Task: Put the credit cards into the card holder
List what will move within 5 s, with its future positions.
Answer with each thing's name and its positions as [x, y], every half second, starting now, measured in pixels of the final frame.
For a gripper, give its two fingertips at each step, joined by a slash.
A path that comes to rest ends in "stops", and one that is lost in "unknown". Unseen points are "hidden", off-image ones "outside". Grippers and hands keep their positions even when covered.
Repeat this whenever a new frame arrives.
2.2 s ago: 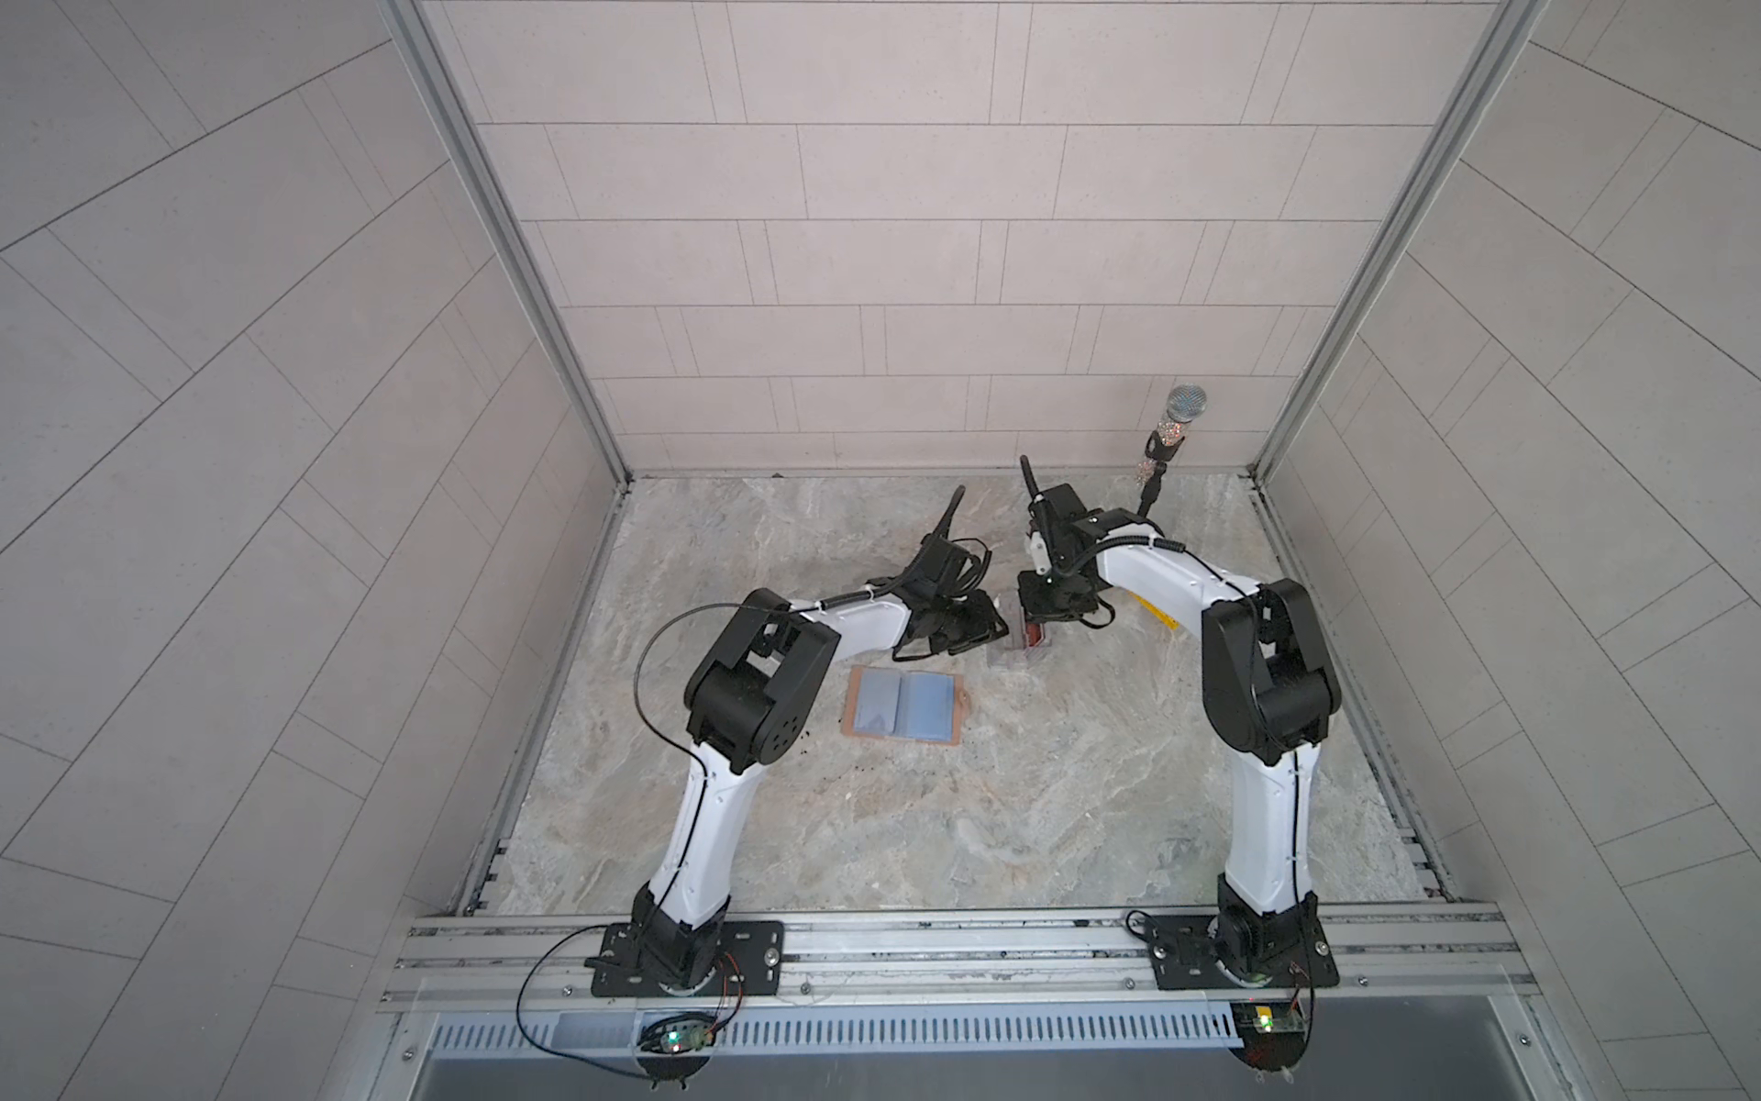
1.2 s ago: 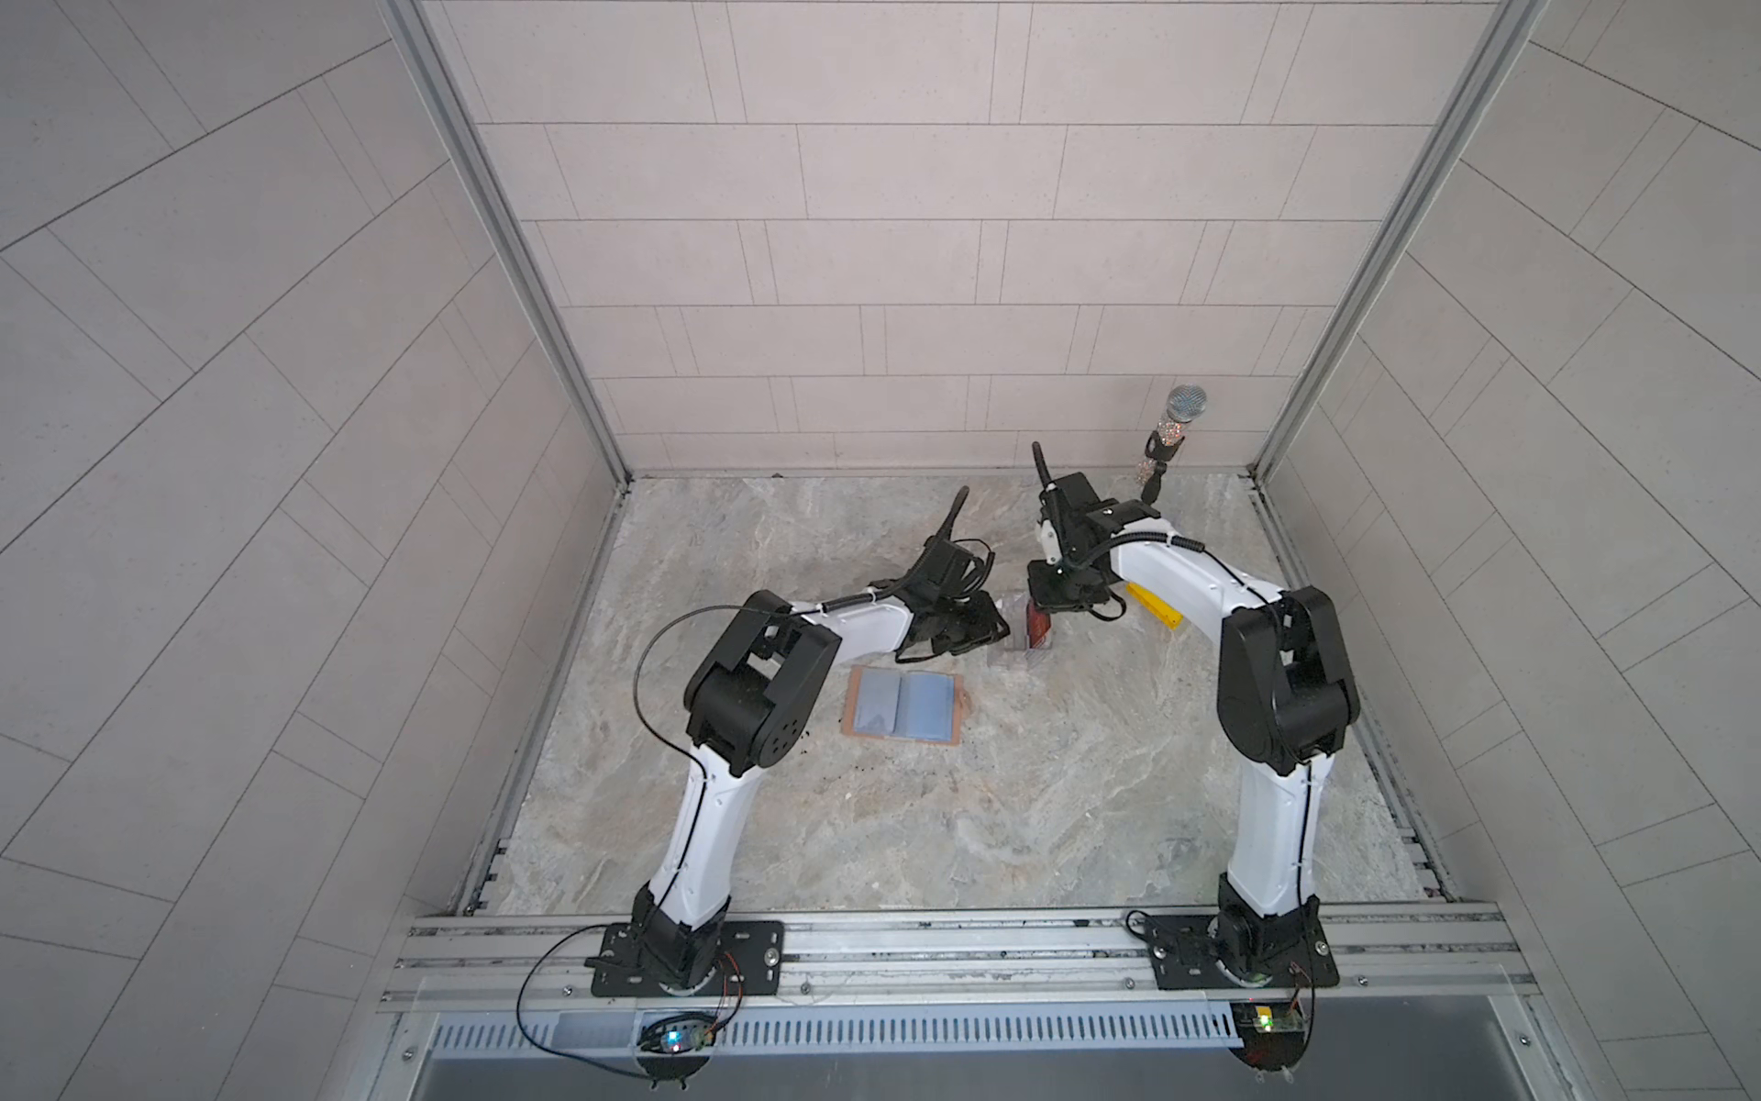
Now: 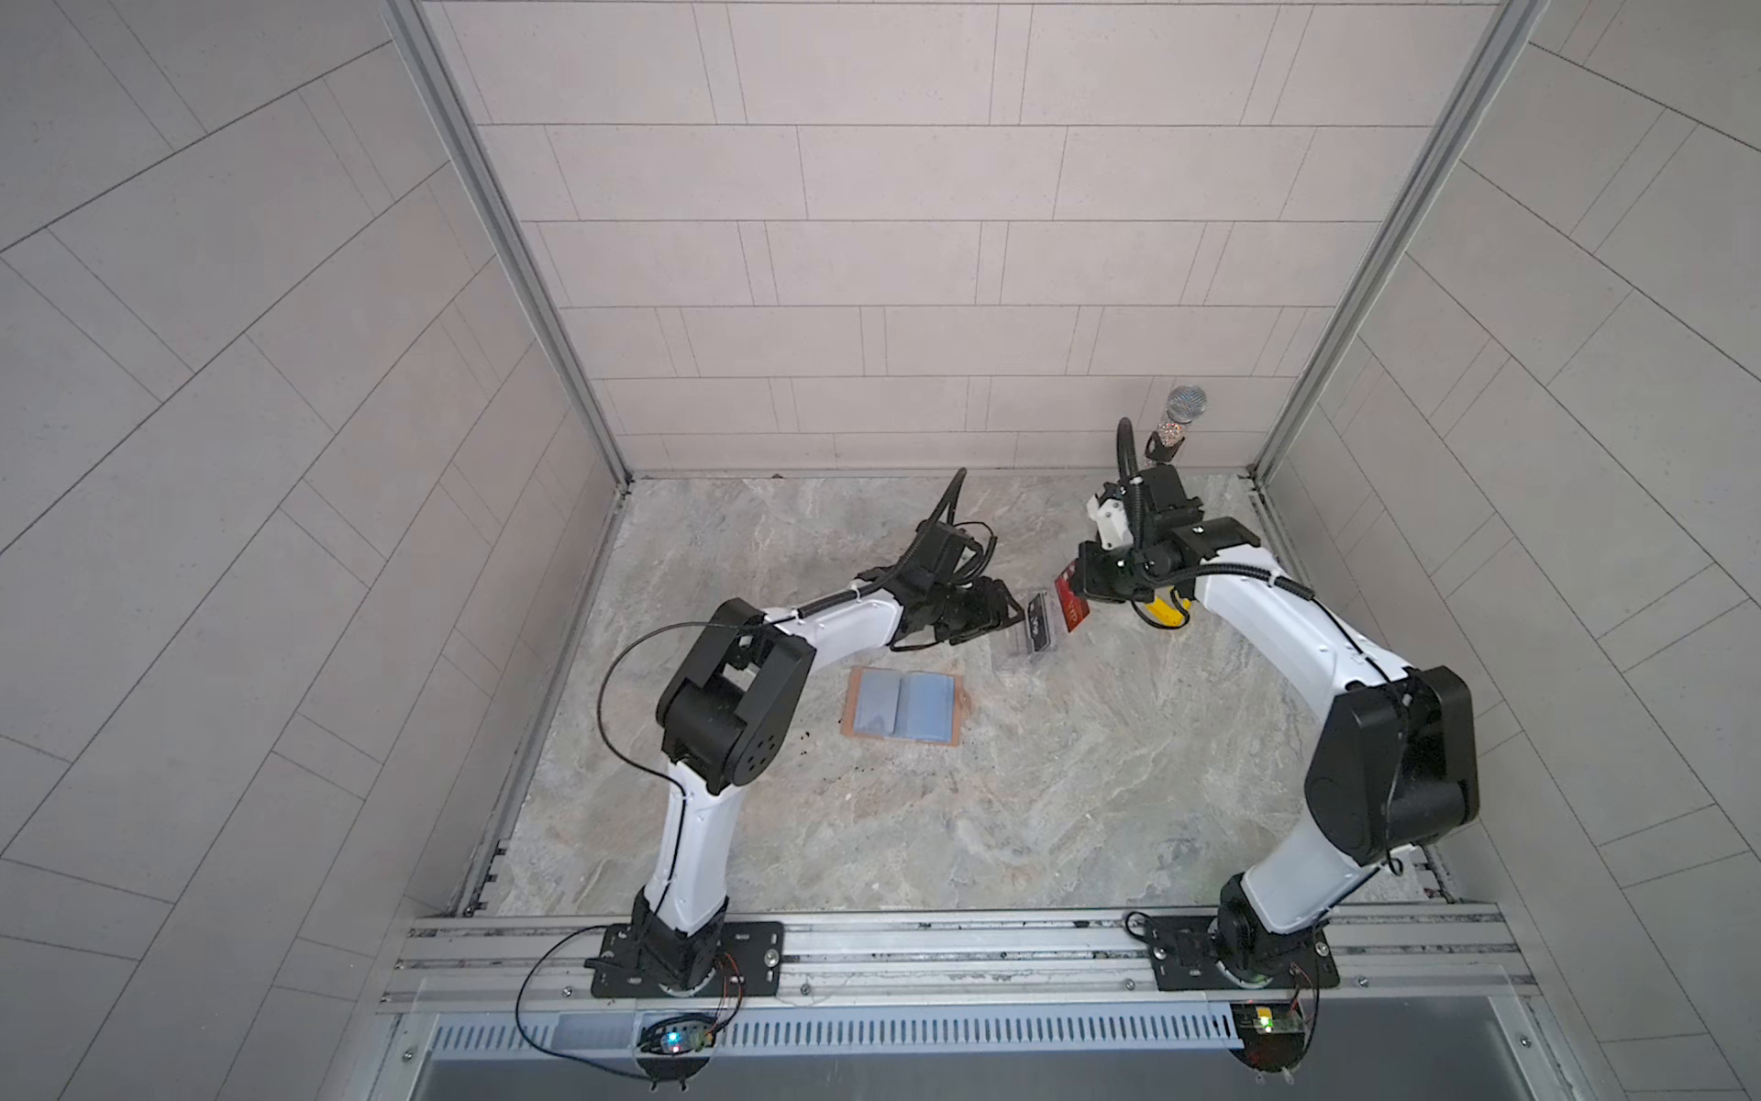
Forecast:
red credit card: [1070, 595] [1048, 628] [968, 679] [932, 704] [925, 706] stops
left gripper: [1026, 617]/[1018, 603] [947, 628]/[947, 606] [885, 685]/[885, 667] [873, 712]/[871, 697] stops
right gripper: [1073, 581]/[1079, 589] [1051, 614]/[1057, 622] [971, 665]/[976, 674] [933, 690]/[938, 698] [925, 692]/[930, 701] [927, 685]/[932, 694] [923, 680]/[929, 689] [918, 682]/[924, 691] [913, 685]/[918, 693] [911, 688]/[916, 696] [903, 691]/[916, 707]

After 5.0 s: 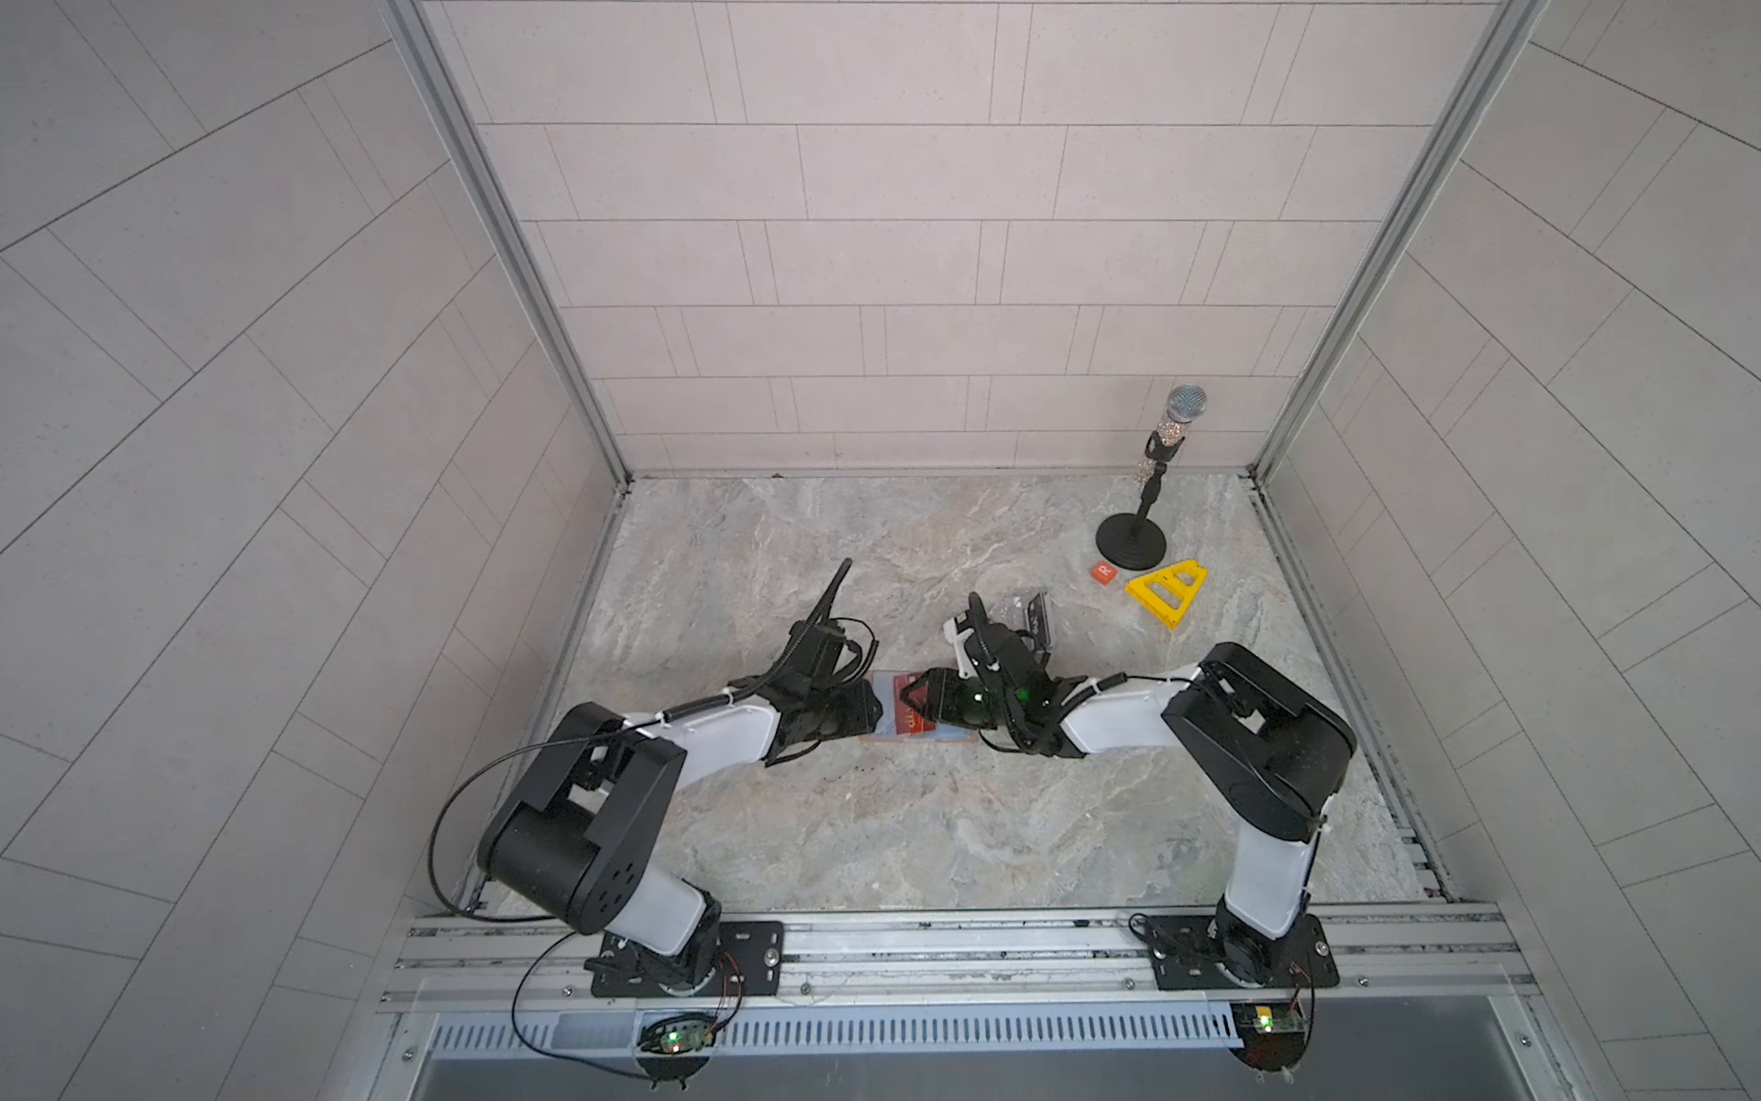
right gripper: [903, 691]/[916, 707] [903, 691]/[914, 713] [927, 685]/[935, 713] [925, 688]/[933, 718] [919, 691]/[927, 721] [912, 691]/[918, 721] [911, 691]/[916, 721] [914, 691]/[916, 721] [916, 691]/[921, 721] [930, 683]/[941, 713] [955, 676]/[969, 704]

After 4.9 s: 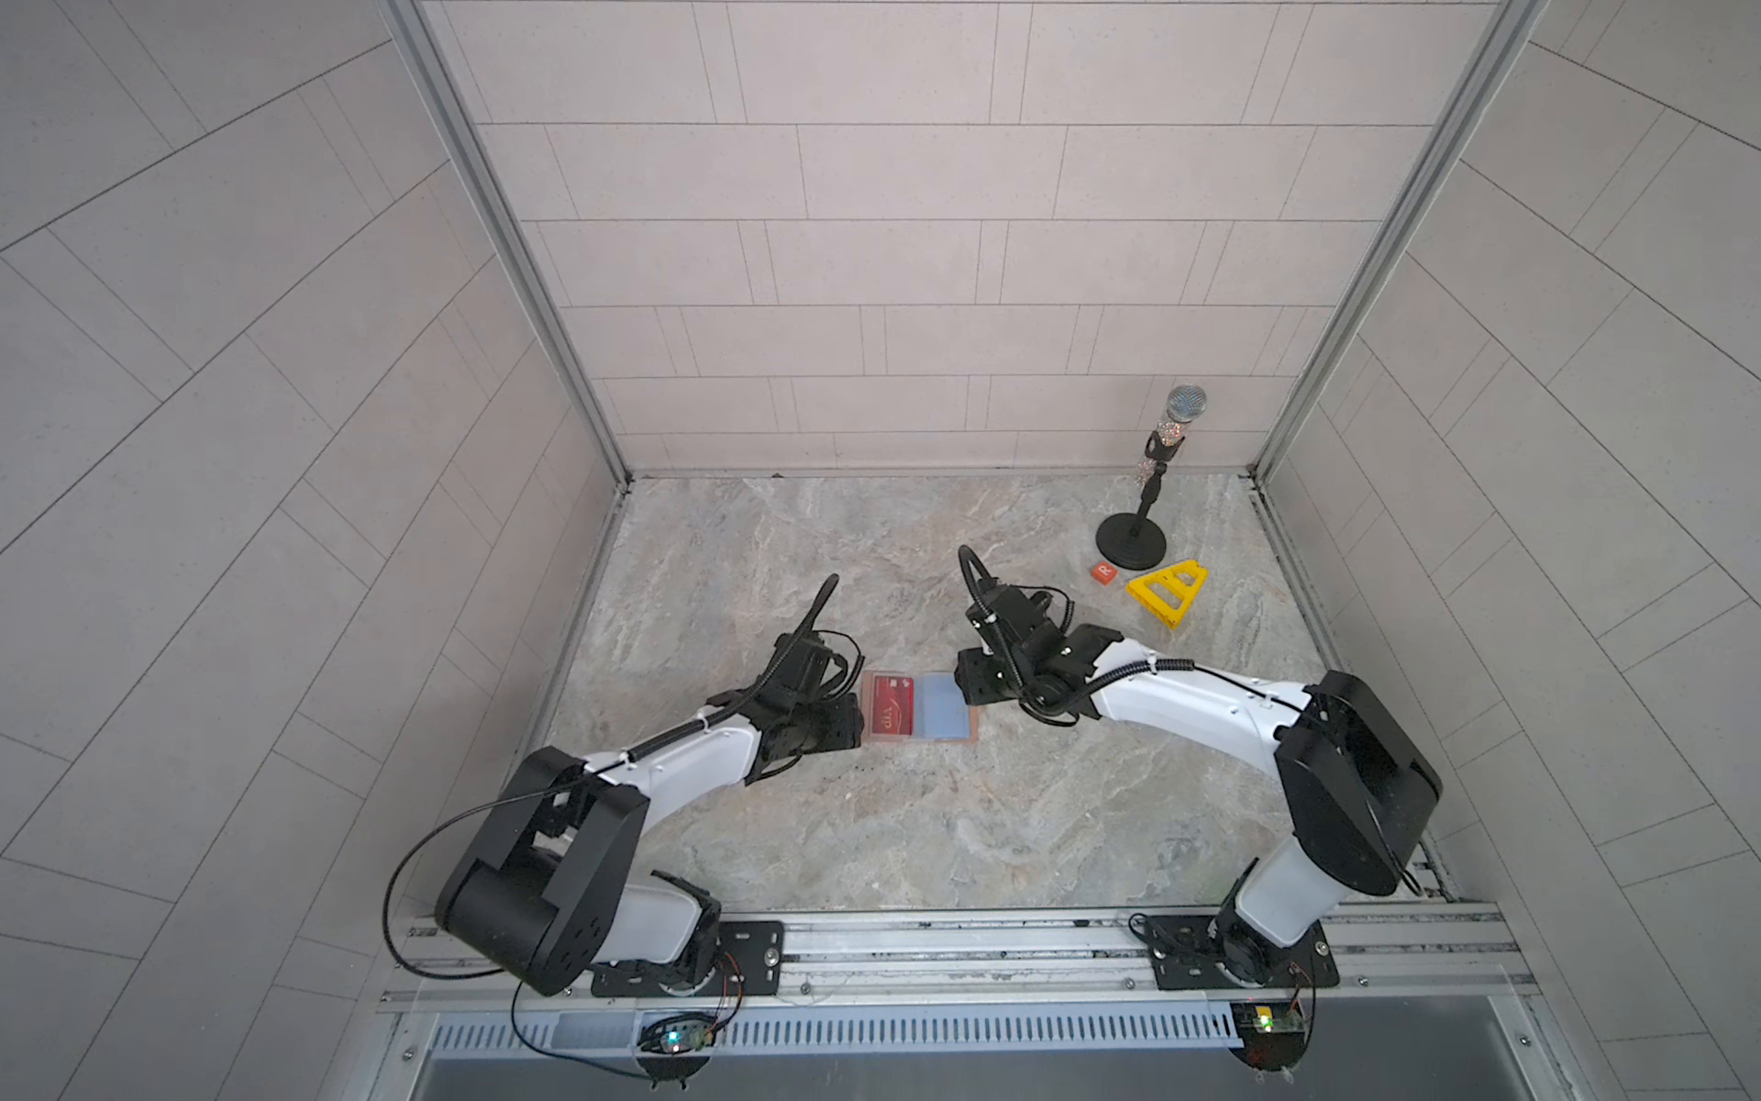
tan card holder with blue sleeves: [914, 705] [914, 705] [914, 705] [923, 705] [930, 705] [934, 706] [933, 710] [934, 714] [944, 718] stops
left gripper: [861, 735]/[861, 718] [886, 718]/[883, 705] [894, 716]/[891, 705] [890, 716]/[888, 705] [890, 717]/[887, 706] [889, 723]/[886, 712] [880, 727]/[879, 714] [888, 727]/[888, 712] [919, 727]/[922, 710] [971, 729]/[971, 716] [974, 729]/[974, 718]
right gripper: [955, 674]/[969, 702] [957, 683]/[969, 713] [966, 685]/[974, 713] [978, 693]/[986, 721] [984, 696]/[992, 724] [985, 696]/[993, 724] [982, 699]/[991, 728] [984, 702]/[991, 732] [993, 702]/[999, 732] [1007, 705]/[1013, 729] [993, 699]/[1004, 718]

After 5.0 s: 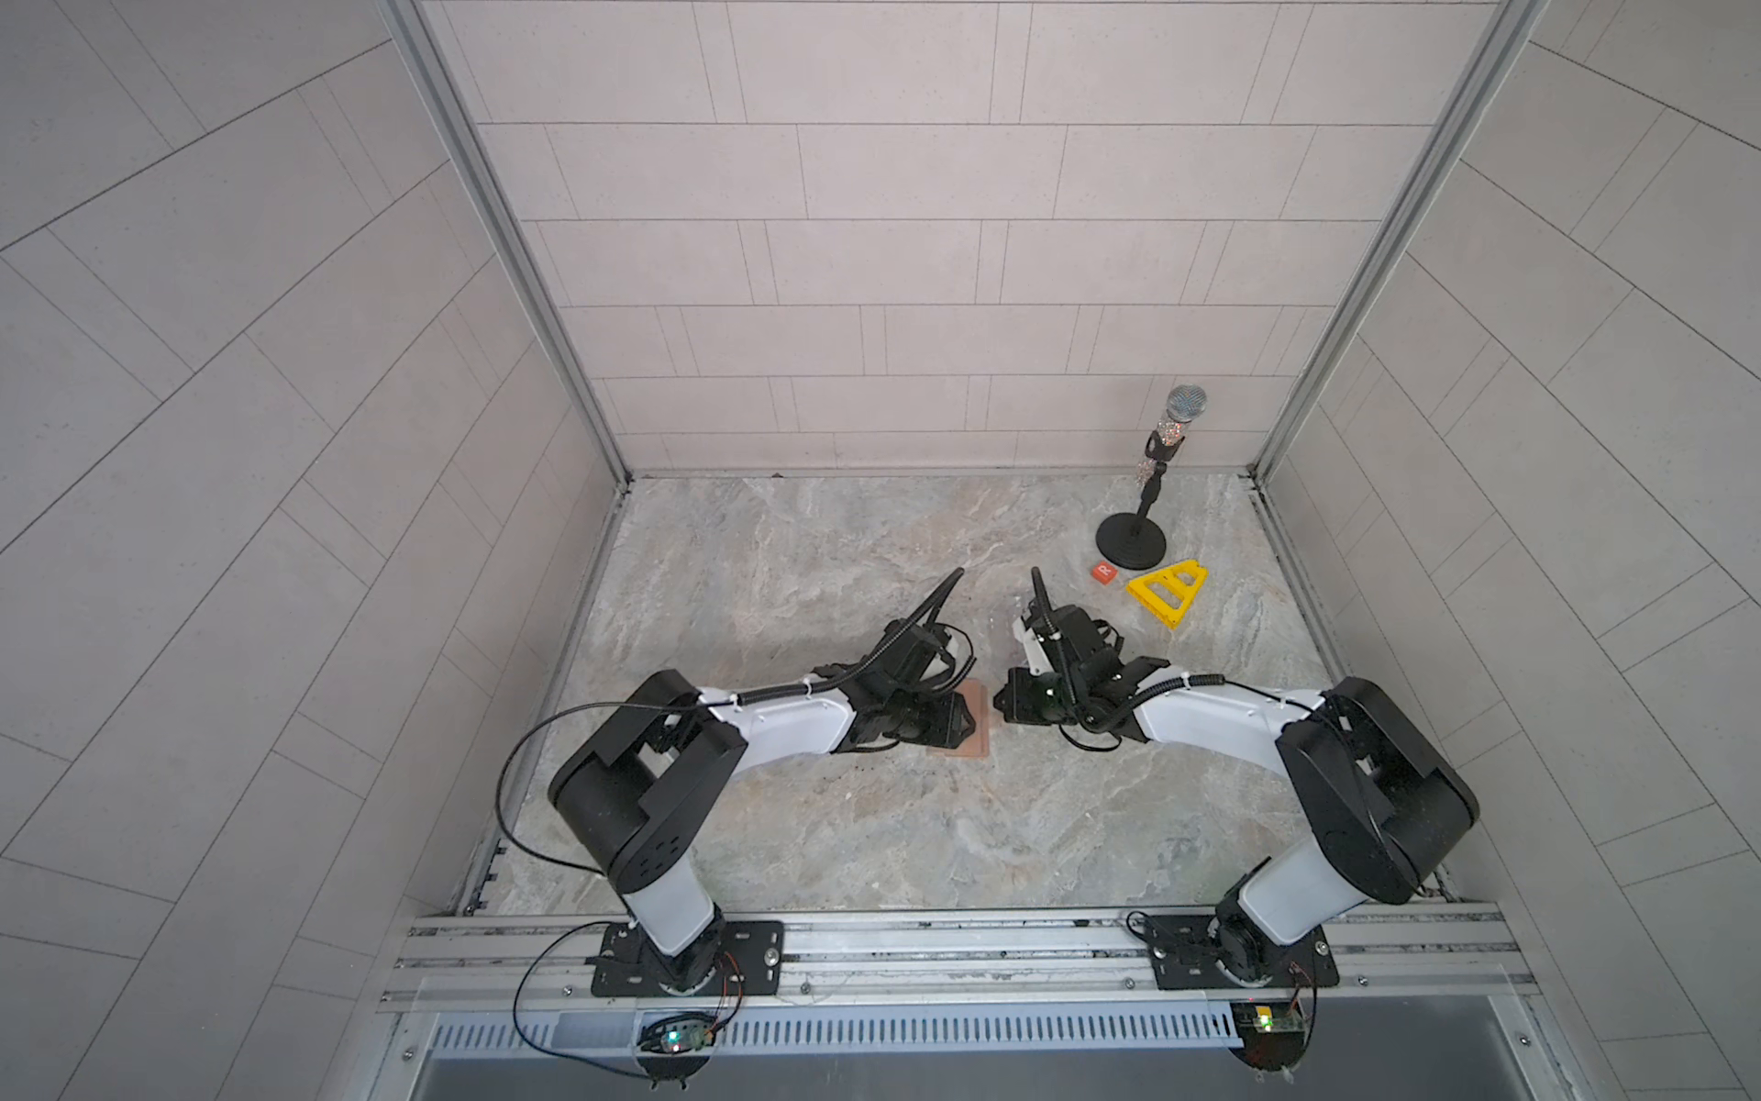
right gripper: [993, 699]/[1004, 718] [972, 694]/[983, 707] [962, 696]/[971, 707] [949, 694]/[958, 703] [942, 691]/[950, 700] [944, 691]/[953, 700] [947, 691]/[957, 702] [949, 684]/[960, 697] [969, 696]/[978, 707] stops

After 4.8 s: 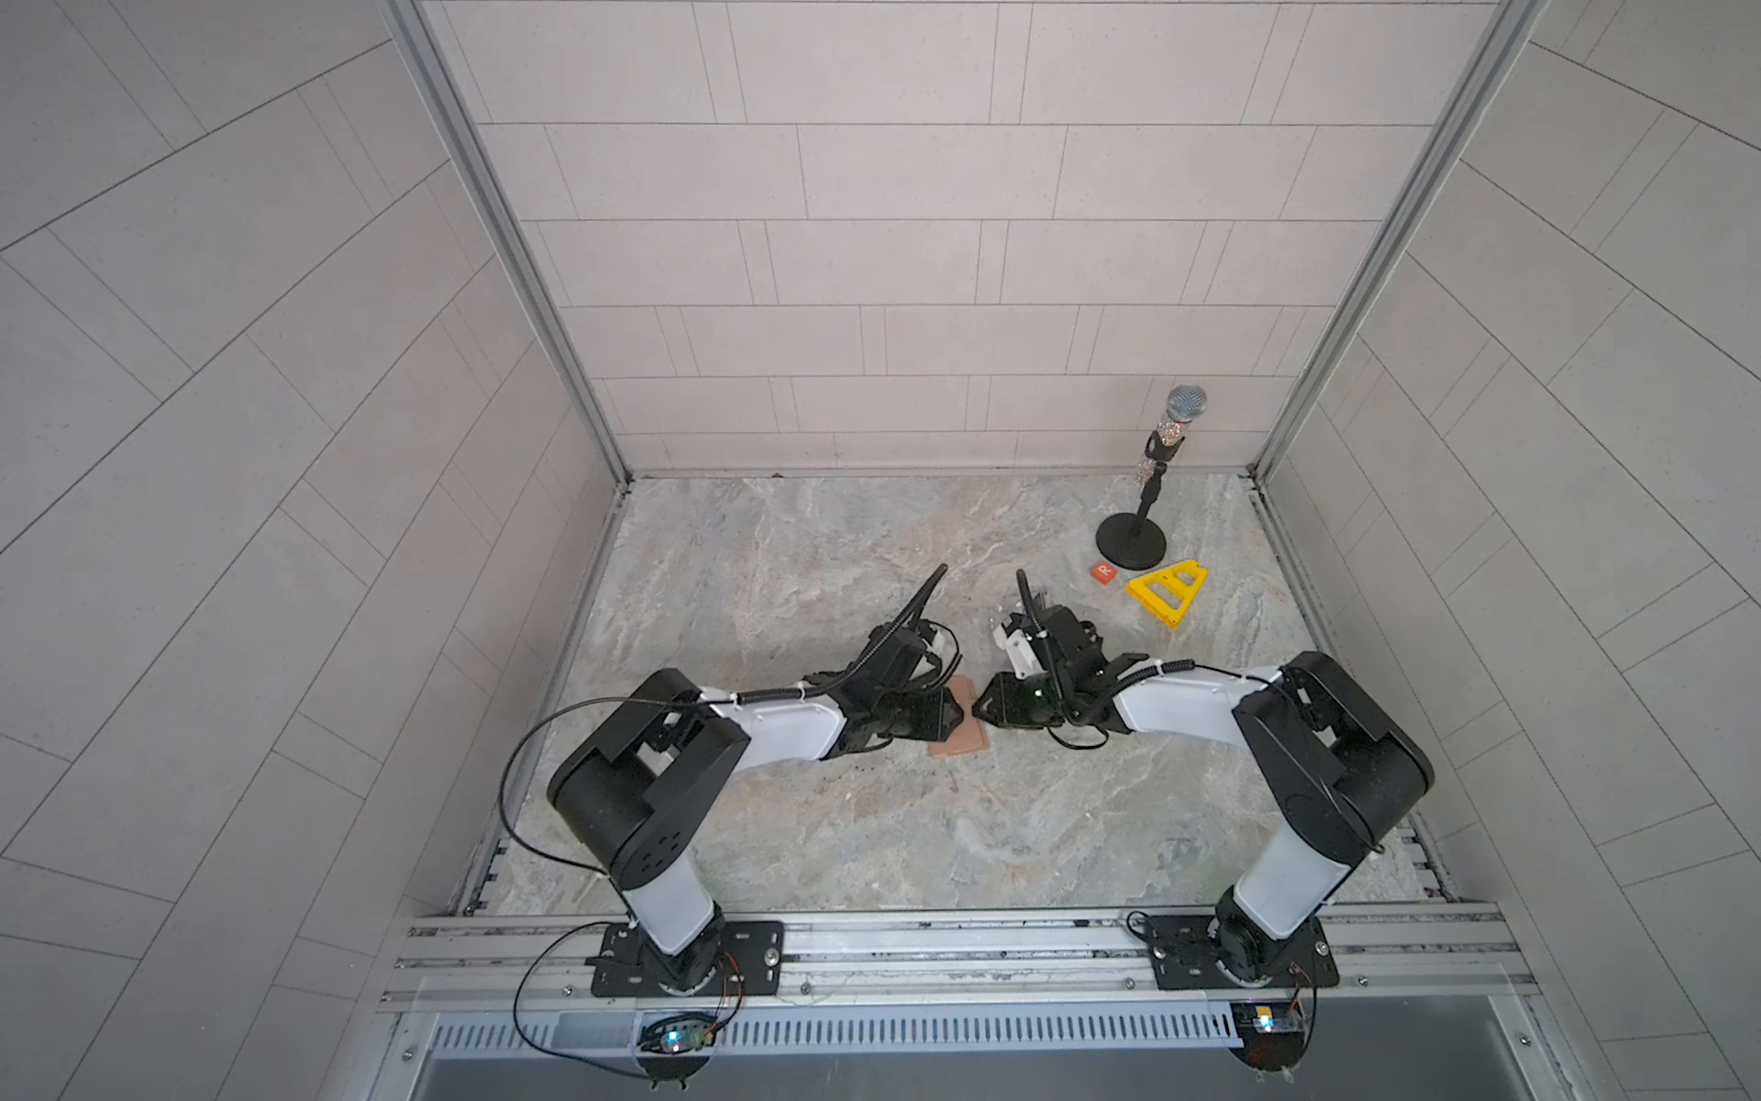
left gripper: [963, 721]/[963, 710] [963, 721]/[963, 710] [963, 721]/[963, 710] [963, 721]/[963, 710] [963, 721]/[963, 710] [965, 721]/[963, 710] [966, 720]/[963, 709] [961, 720]/[960, 707] [956, 715]/[958, 693] [956, 706]/[963, 673] [952, 711]/[960, 678]

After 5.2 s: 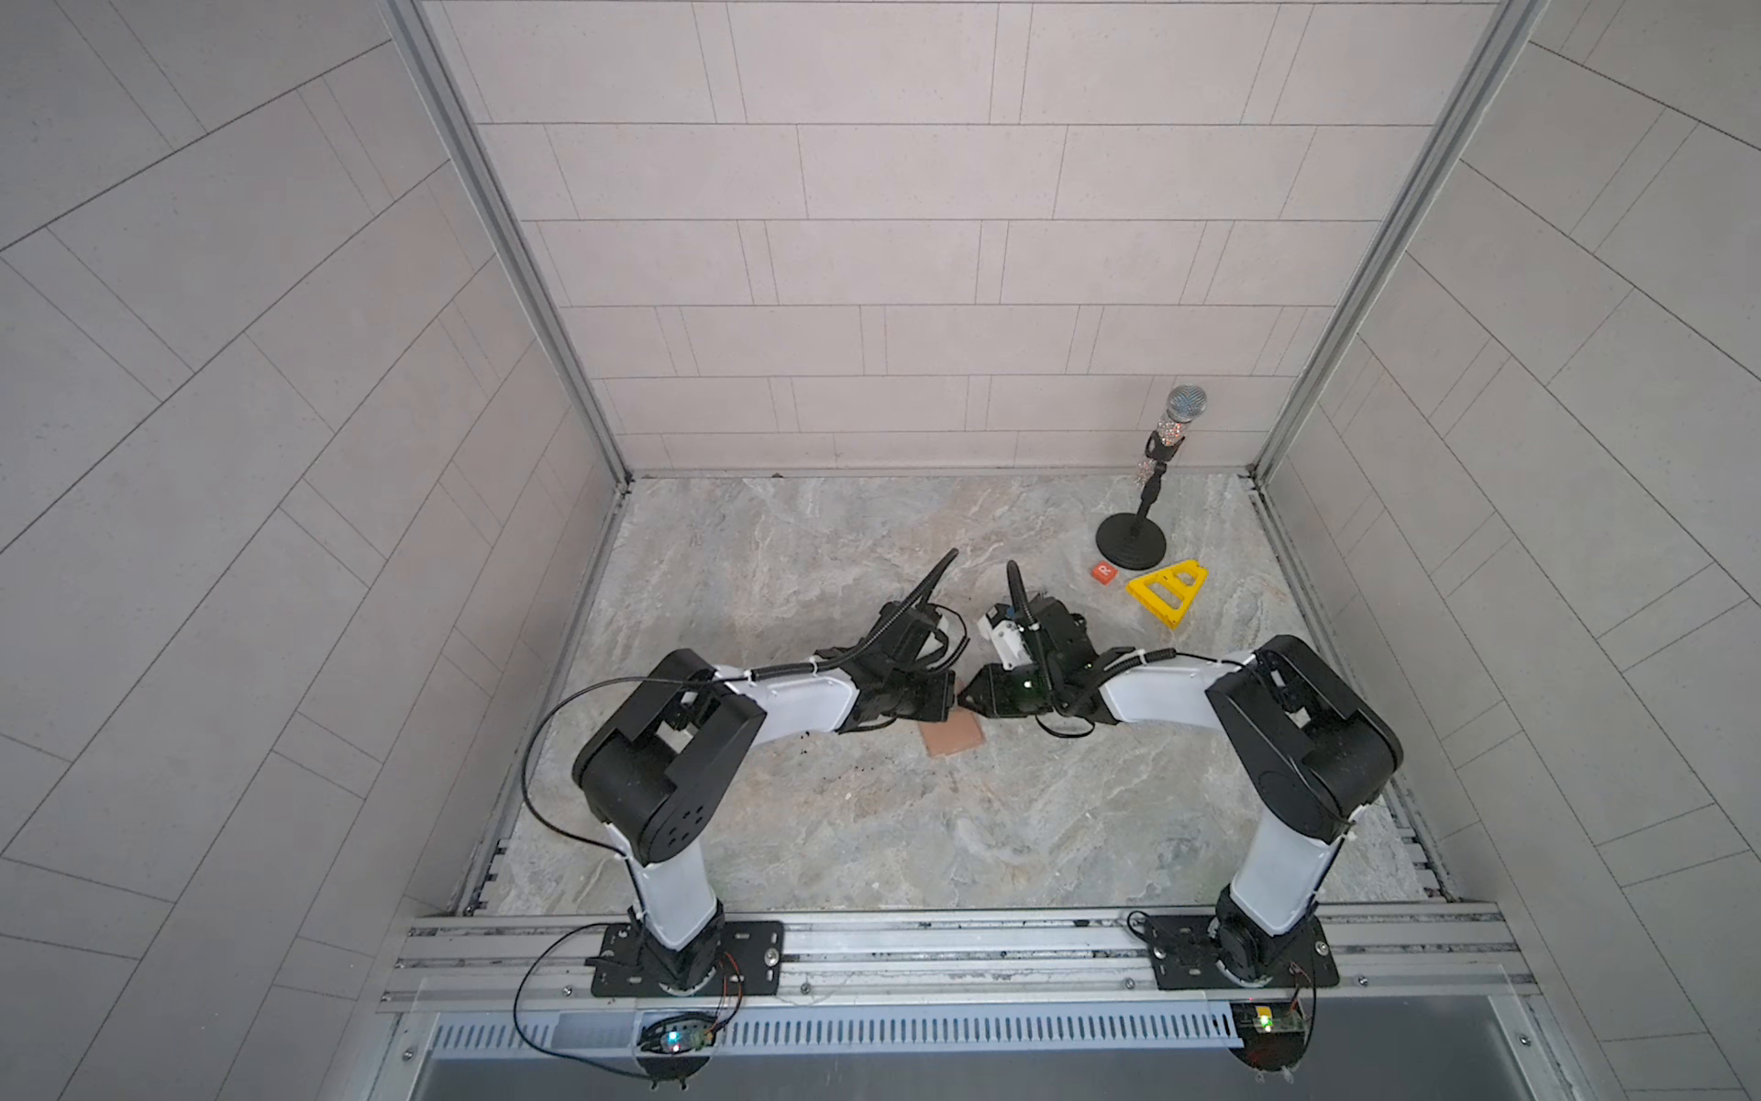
left gripper: [949, 713]/[957, 680] [944, 724]/[957, 691] [944, 728]/[957, 695] [944, 733]/[957, 700] stops

